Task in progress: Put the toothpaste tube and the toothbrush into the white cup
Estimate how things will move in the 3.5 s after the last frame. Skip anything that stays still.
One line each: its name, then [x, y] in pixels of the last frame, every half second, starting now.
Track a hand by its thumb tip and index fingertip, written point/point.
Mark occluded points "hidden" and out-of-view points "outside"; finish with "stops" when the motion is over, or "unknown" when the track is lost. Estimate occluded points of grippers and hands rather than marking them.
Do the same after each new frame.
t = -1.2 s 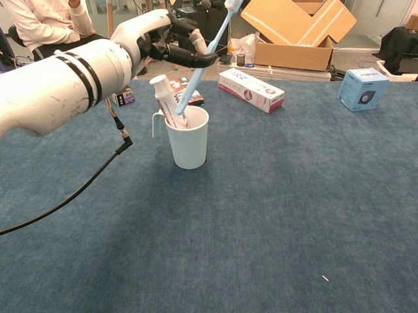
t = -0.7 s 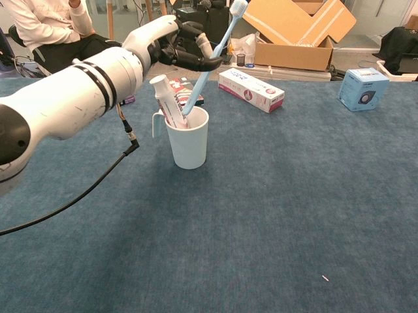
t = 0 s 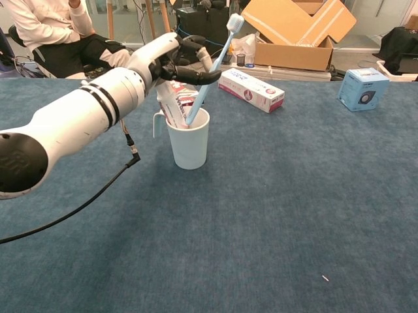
light blue toothbrush: [213, 70] [217, 74] [220, 72] [219, 72] [209, 86] [178, 120] [176, 128] [176, 128]
five-fingered robot hand: [221, 73]/[210, 70] [224, 77]/[214, 74] [227, 76]/[217, 72] [226, 77]/[218, 73] [223, 80]/[218, 75] [218, 76]/[218, 69] [195, 74]/[196, 63] [165, 74]/[168, 60]

